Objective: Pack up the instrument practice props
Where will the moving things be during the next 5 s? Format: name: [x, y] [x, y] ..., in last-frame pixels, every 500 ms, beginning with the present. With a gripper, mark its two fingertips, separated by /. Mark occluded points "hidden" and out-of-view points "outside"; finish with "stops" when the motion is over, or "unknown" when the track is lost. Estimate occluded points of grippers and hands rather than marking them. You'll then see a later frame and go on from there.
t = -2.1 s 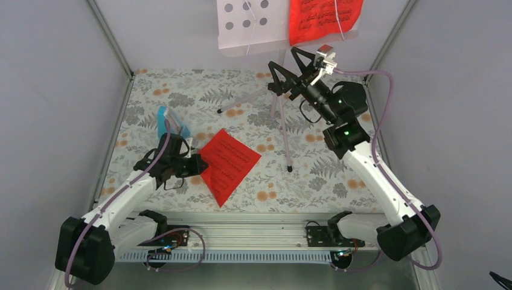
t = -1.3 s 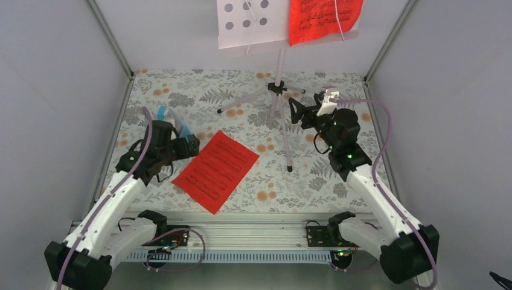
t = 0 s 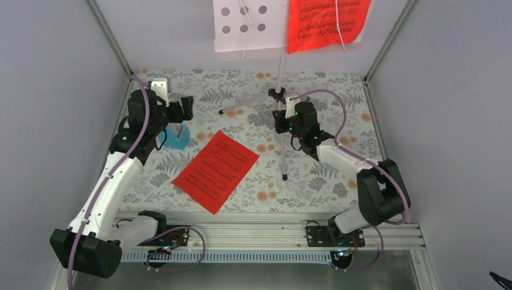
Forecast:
robot's left gripper: [165, 97]/[192, 98] [164, 101]/[192, 100] [155, 103]/[183, 102] [184, 79]/[204, 94] [239, 67]/[252, 84] [253, 37]/[266, 51] [263, 35]/[276, 46] [271, 36]/[282, 45] [283, 42]/[288, 46] stops
robot's right gripper: [274, 112]/[276, 112] [267, 120]/[270, 120] [259, 122]/[276, 124] [261, 119]/[277, 112] [298, 82]/[316, 71] [303, 44]/[327, 37] [317, 33]/[336, 29] [318, 32]/[333, 28] [317, 30]/[328, 27] [316, 28]/[324, 25] [317, 27]/[318, 27]

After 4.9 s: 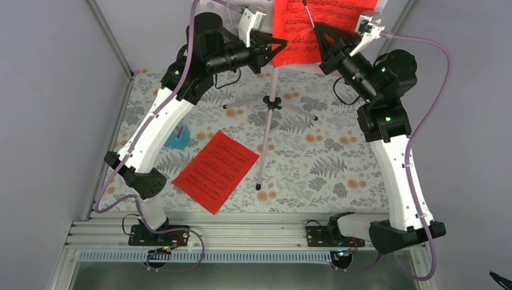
red sheet music page: [322, 25] [322, 25] [325, 26] [324, 28] [303, 30] [267, 41] [257, 71] [248, 103] [241, 122] [227, 145] [220, 150]
robot's left gripper: [285, 43]/[286, 44] [285, 43]/[285, 43] [285, 43]/[285, 43] [284, 42]/[284, 42] [266, 54]/[266, 54] [239, 70]/[239, 71] [226, 112]/[226, 112] [224, 124]/[224, 124] [218, 152]/[218, 152] [209, 170]/[210, 170] [203, 171]/[203, 171]
robot's right gripper: [317, 27]/[318, 27] [313, 28]/[320, 26] [312, 28]/[313, 27] [312, 32]/[313, 32] [313, 31]/[314, 30] [314, 30]/[315, 30] [309, 35]/[318, 30] [302, 44]/[317, 34] [303, 62]/[330, 43] [311, 70]/[341, 55] [319, 80]/[350, 71]

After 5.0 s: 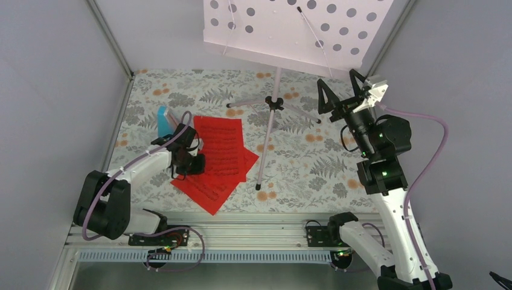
robot's left gripper: [202, 171]/[203, 171] [186, 145]/[210, 145] [183, 100]/[208, 104] [168, 86]/[197, 92] [171, 89]/[200, 95] stops
robot's right gripper: [320, 80]/[350, 71] [320, 97]/[349, 90] [298, 112]/[317, 115] [287, 115]/[296, 124] [284, 107]/[288, 115] [281, 103]/[283, 107] [281, 104]/[283, 107] [278, 106]/[280, 110] stops

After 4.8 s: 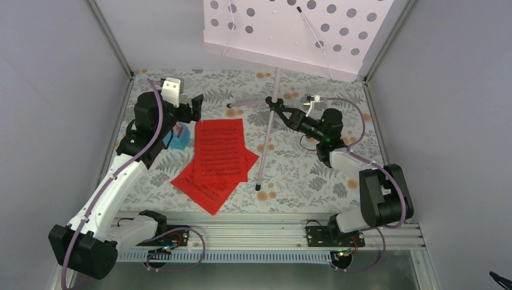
robot's right gripper: [276, 109]/[279, 111] [279, 109]/[282, 110] [280, 109]/[281, 109] [281, 109]/[283, 108] [281, 108]/[284, 106] [290, 110]/[306, 101] [289, 112]/[296, 118] [285, 99]/[281, 112] [282, 103]/[280, 109] stops

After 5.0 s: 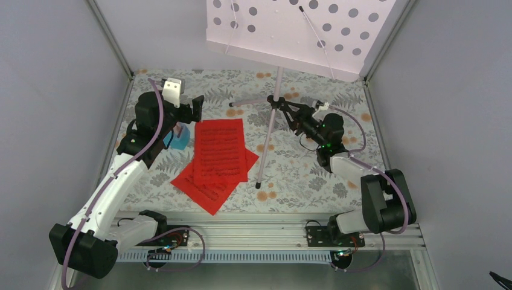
robot's right gripper: [285, 103]/[284, 109] [284, 106]/[284, 108] [285, 106]/[285, 107] [284, 105]/[285, 105] [281, 104]/[284, 102] [286, 108]/[301, 103] [284, 104]/[288, 113] [285, 96]/[282, 109] [283, 95]/[279, 108] stops

